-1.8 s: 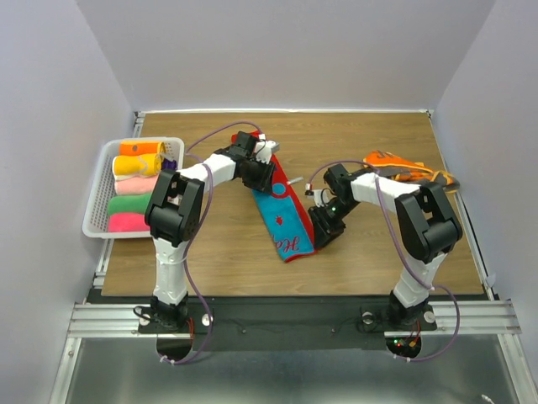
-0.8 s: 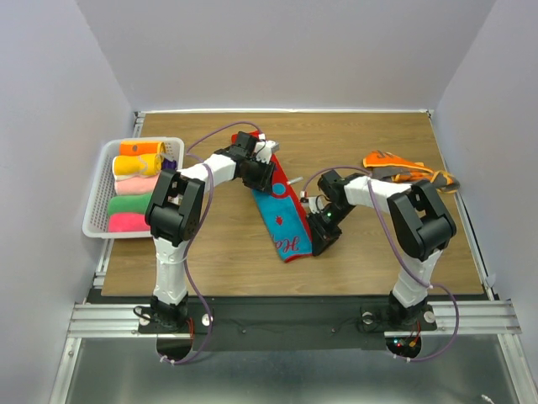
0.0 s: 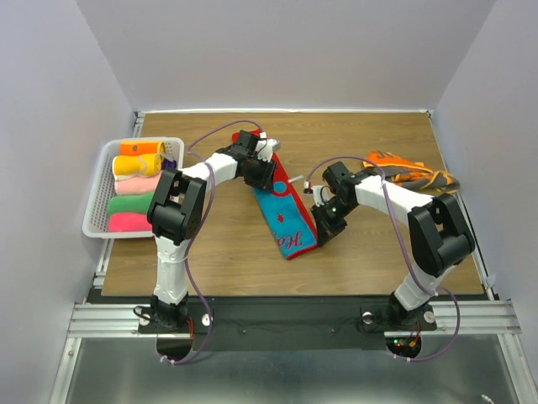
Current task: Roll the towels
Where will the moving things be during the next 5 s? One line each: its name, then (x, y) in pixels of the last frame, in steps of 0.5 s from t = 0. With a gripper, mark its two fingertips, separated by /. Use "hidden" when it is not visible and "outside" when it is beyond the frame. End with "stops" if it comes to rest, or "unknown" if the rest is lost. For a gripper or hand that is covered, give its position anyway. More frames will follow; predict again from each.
red and blue patterned towel: (279, 196) (281, 194) (282, 195) (279, 190) (279, 189) (274, 202) (273, 203) (275, 194) (286, 178) stops
robot's left gripper: (266, 188)/(273, 191) (266, 187)/(274, 190) (266, 186)/(273, 189) (264, 183)/(272, 187) (266, 172)/(275, 179) (235, 153)/(246, 160) (239, 191)/(246, 194) (237, 172)/(251, 179) (243, 205)/(251, 226) (276, 236)/(276, 253) (294, 231)/(293, 248)
robot's right gripper: (319, 245)/(319, 245) (321, 241)/(321, 241) (328, 250)/(328, 250) (320, 251)/(328, 249) (305, 215)/(308, 213) (298, 239)/(300, 239) (281, 237)/(283, 236) (266, 218)/(271, 217) (275, 186)/(284, 184) (287, 193)/(292, 192) (292, 217)/(295, 217)

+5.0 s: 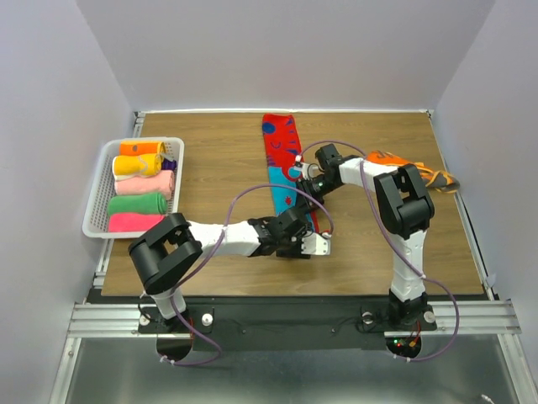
red and blue patterned towel: (289, 175) (288, 175) (287, 179) (288, 185) (288, 184) (288, 181) (288, 180) (288, 180) (288, 180) (288, 180) (290, 187)
robot's left gripper: (294, 231)/(293, 248) (295, 230)/(295, 234) (291, 247)/(291, 247) (291, 236)/(291, 236) (286, 204)/(286, 204) (288, 197)/(288, 197) (287, 186)/(287, 195) (267, 169)/(272, 189) (282, 217)/(282, 234) (284, 219)/(284, 224) (289, 231)/(289, 232)
robot's right gripper: (292, 217)/(295, 217) (292, 218)/(294, 218) (285, 206)/(294, 206) (311, 160)/(325, 162) (311, 162)/(326, 163) (313, 161)/(328, 163) (313, 162)/(328, 164) (315, 172)/(324, 173) (316, 184)/(328, 183) (329, 177)/(342, 174) (344, 184)/(357, 170)

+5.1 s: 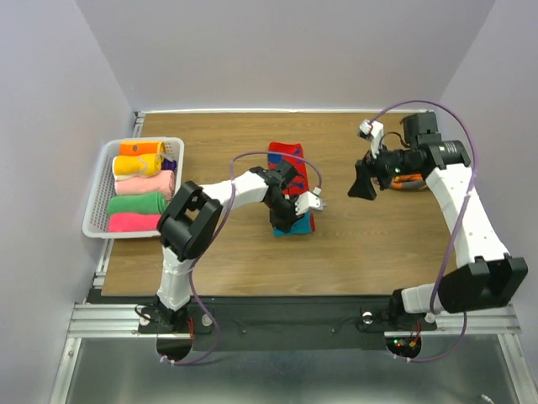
robot's left gripper: (288, 231)/(288, 232) (289, 228)/(289, 228) (289, 227)/(290, 229) (289, 227)/(289, 229) (277, 211)/(279, 217) (221, 165)/(230, 178) (258, 210)/(260, 232) (283, 220)/(280, 241) (282, 224)/(281, 230) (284, 236)/(284, 239) (288, 230)/(287, 232)
robot's right gripper: (348, 193)/(359, 176) (326, 247)/(328, 224) (301, 240)/(300, 217) (297, 235)/(296, 220) (294, 226)/(294, 226) (292, 224)/(292, 224) (291, 230)/(291, 230) (293, 232)/(293, 232) (294, 233)/(294, 233) (296, 196)/(301, 192) (337, 186)/(348, 169)

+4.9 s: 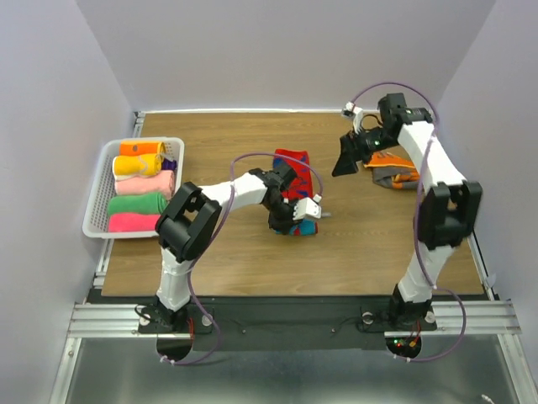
red and blue patterned towel: (294, 192) (294, 191) (294, 191) (295, 192) (297, 198) (297, 204) stops
robot's left gripper: (288, 231)/(287, 234) (288, 229)/(288, 231) (288, 229)/(288, 231) (287, 226)/(287, 231) (257, 184)/(260, 193) (238, 192)/(242, 210) (279, 227)/(276, 251) (290, 223)/(286, 243) (289, 239)/(289, 242) (294, 241)/(294, 245) (293, 238)/(293, 240)
robot's right gripper: (331, 174)/(341, 164) (321, 238)/(326, 210) (298, 242)/(300, 215) (298, 226)/(298, 225) (298, 239)/(298, 238) (295, 238)/(295, 237) (298, 241)/(298, 241) (298, 241)/(298, 241) (294, 210)/(297, 205) (345, 167)/(356, 153) (318, 242)/(324, 214)

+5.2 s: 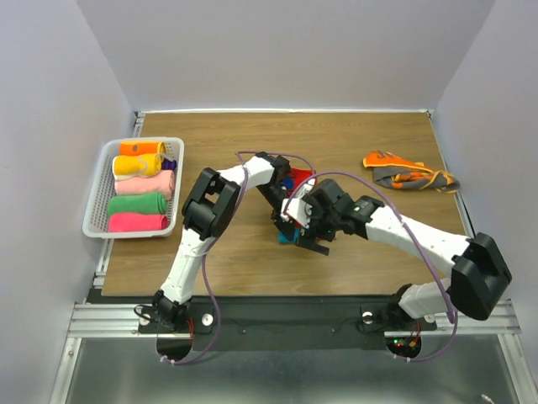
robot's left gripper: (292, 237)/(292, 240) (290, 237)/(290, 239) (276, 214)/(279, 227) (190, 131)/(211, 150) (230, 177)/(243, 205) (271, 226)/(267, 254) (283, 226)/(278, 248) (283, 237)/(281, 243) (285, 239)/(284, 245) (283, 225)/(283, 229) (282, 230)/(282, 233)
robot's right gripper: (309, 247)/(314, 219) (299, 248)/(302, 227) (297, 241)/(297, 239) (293, 240)/(293, 238) (289, 242)/(289, 240) (291, 241)/(291, 240) (292, 242)/(292, 242) (292, 230)/(294, 227) (325, 162)/(337, 153) (327, 201)/(337, 174) (300, 240)/(302, 210)

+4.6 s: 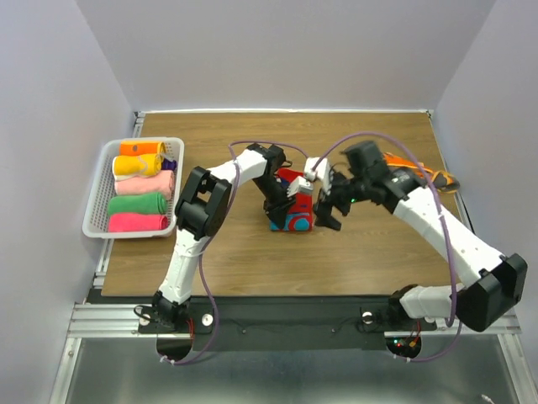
red and blue patterned towel: (291, 200) (289, 205) (288, 208) (288, 214) (285, 218) (283, 220) (284, 223) (284, 225) stops
robot's left gripper: (283, 224)/(283, 228) (282, 232)/(282, 235) (282, 234)/(282, 237) (268, 214)/(271, 221) (233, 181)/(245, 199) (254, 226)/(254, 255) (275, 228)/(272, 254) (278, 237)/(277, 246) (281, 248)/(280, 256) (284, 240)/(284, 245) (283, 245)/(283, 247)
robot's right gripper: (316, 221)/(323, 193) (299, 243)/(300, 215) (294, 238)/(294, 225) (294, 238)/(294, 235) (290, 242)/(290, 240) (286, 244)/(286, 243) (288, 247)/(288, 246) (288, 246)/(289, 246) (299, 197)/(305, 190) (330, 200)/(339, 182) (306, 251)/(310, 222)

